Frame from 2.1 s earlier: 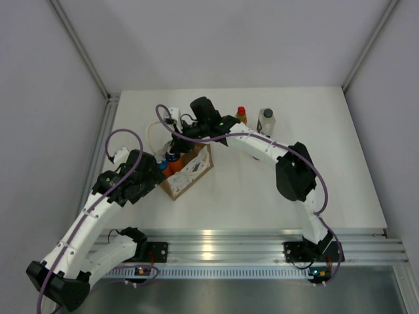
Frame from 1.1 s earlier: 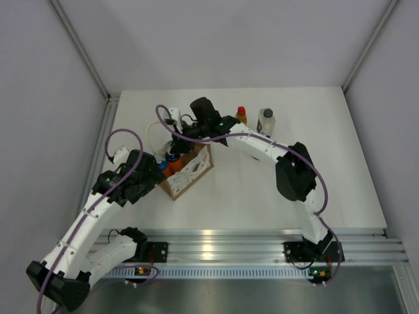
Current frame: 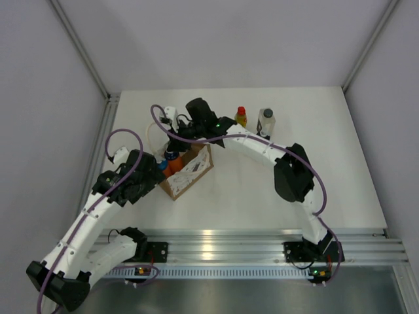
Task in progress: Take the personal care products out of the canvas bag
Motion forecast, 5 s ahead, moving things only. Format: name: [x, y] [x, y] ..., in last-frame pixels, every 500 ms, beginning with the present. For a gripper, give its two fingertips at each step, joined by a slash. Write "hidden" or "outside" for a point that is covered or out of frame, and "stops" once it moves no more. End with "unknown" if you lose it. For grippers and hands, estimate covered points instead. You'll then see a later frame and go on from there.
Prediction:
orange pump bottle with navy top: [174, 161] [177, 154] [177, 142] [189, 127] [212, 119] [236, 139] [237, 145] [238, 147] stops
left gripper: [157, 171]/[162, 179] [157, 171]/[162, 179] [157, 171]/[162, 179] [157, 171]/[162, 179] [157, 171]/[162, 179] [157, 171]/[162, 179] [156, 171]/[161, 178] [147, 171]/[154, 176] [138, 170]/[148, 174] [129, 172]/[141, 175] [127, 174]/[139, 177]
right gripper: [168, 150]/[175, 151] [169, 143]/[177, 144] [171, 130]/[179, 131] [182, 114]/[190, 115] [208, 102]/[217, 104] [234, 125]/[241, 128] [231, 133]/[239, 136] [204, 141]/[212, 145] [176, 150]/[186, 155] [156, 156]/[166, 160] [154, 157]/[163, 159]

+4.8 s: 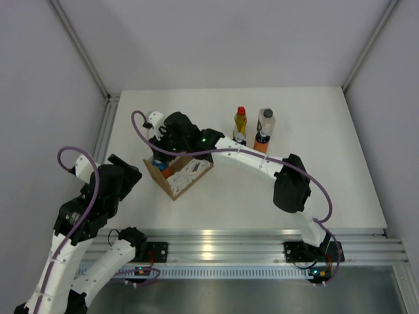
orange pump bottle with light blue top: [165, 170] [165, 170] [167, 166] [168, 163] [175, 151] [192, 134] [209, 117] [212, 125] [214, 134] stops
right gripper: [154, 157]/[164, 160] [155, 158]/[163, 159] [157, 154]/[165, 155] [159, 150]/[167, 151] [166, 138]/[174, 139] [184, 118]/[192, 120] [203, 99]/[211, 102] [207, 109]/[216, 112] [211, 120]/[219, 123] [208, 122]/[221, 126] [242, 138]/[257, 141]

